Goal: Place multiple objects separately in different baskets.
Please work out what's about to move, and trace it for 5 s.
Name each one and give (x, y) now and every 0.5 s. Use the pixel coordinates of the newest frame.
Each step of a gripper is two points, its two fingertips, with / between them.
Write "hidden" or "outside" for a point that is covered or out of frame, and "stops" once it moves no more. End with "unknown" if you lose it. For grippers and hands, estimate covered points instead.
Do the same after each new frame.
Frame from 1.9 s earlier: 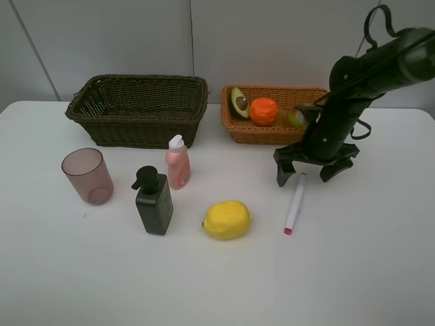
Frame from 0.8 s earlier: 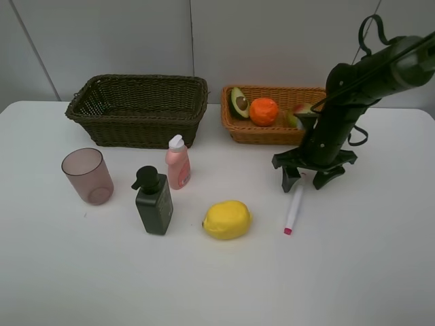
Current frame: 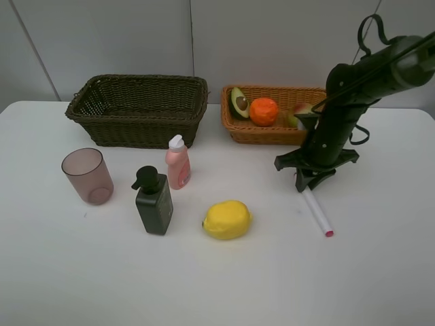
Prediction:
white marker with pink ends: (313, 205) (316, 205) (323, 197) (315, 166) (278, 112) (242, 59) (191, 49) (160, 51) (164, 58) (167, 66) (169, 88)
right gripper: (300, 192)/(311, 190) (302, 192)/(313, 190) (308, 184)/(318, 182) (300, 153)/(311, 150) (264, 98)/(275, 96) (228, 44)/(239, 42) (181, 32)/(190, 29) (152, 32)/(159, 28) (155, 43)/(161, 39) (159, 55)/(164, 50) (159, 65)/(164, 52)

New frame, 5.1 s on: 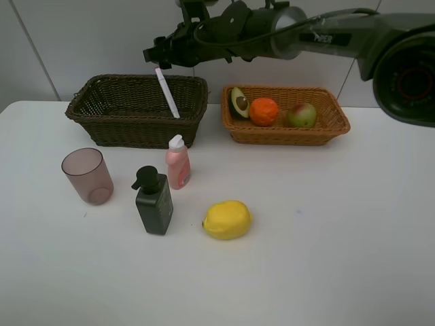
white marker with pink ends: (169, 96) (153, 120) stops
right gripper: (158, 66)/(164, 49) (154, 70)/(153, 43) (154, 70)/(153, 43) (155, 71)/(154, 44) (162, 76)/(163, 51) (170, 81)/(172, 58) (179, 88)/(183, 67) (202, 130)/(207, 107) (225, 179)/(229, 155) (237, 220)/(241, 192) (230, 239)/(235, 207)

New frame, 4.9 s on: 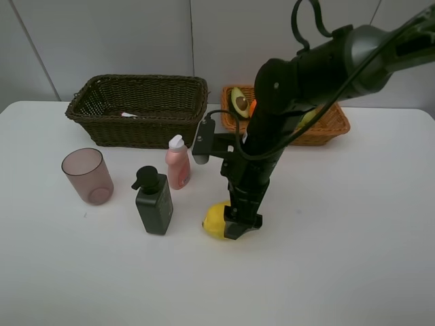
yellow lemon: (227, 219) (227, 219) (227, 219) (227, 219) (227, 220) (227, 221) (228, 221) (232, 205) (239, 158) (267, 102) (275, 81)
right gripper: (230, 238)/(235, 206) (230, 243)/(234, 209) (229, 248)/(234, 215) (228, 251)/(233, 217) (230, 251)/(233, 217) (233, 243)/(235, 216) (234, 243)/(236, 216) (238, 227)/(240, 199) (244, 181)/(246, 152) (269, 125)/(272, 96) (275, 105)/(279, 76)

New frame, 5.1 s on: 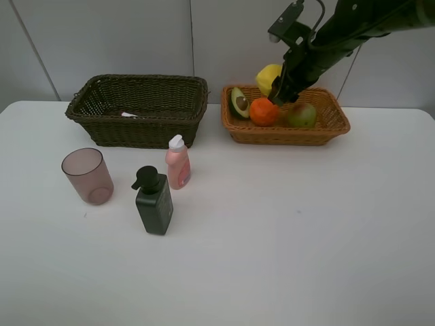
yellow lemon: (274, 80) (269, 91) (267, 91) (278, 115) (282, 115) stops
right gripper: (274, 103)/(278, 75) (270, 113)/(273, 85) (268, 115)/(272, 85) (264, 116)/(271, 84) (264, 116)/(271, 84) (265, 118)/(272, 86) (268, 117)/(275, 86) (279, 125)/(287, 96) (305, 130)/(312, 104) (370, 177)/(376, 157) (421, 201)/(428, 185)

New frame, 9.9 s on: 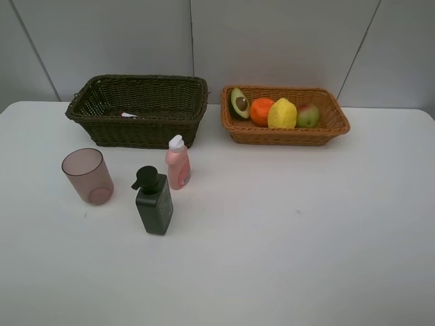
translucent pink cup: (88, 176) (88, 176) (88, 176) (88, 176) (88, 176) (88, 176) (84, 177) (79, 173) (75, 159) (74, 103) (82, 63)
left gripper: outside (29, 113)/(1, 111) (44, 127)/(13, 123) (70, 151)/(34, 145) (85, 172)/(49, 165) (86, 178)/(60, 174) (79, 178)/(68, 177) (73, 172)/(66, 173) (69, 158)/(62, 160) (69, 103)/(62, 104) (76, 61)/(69, 63)

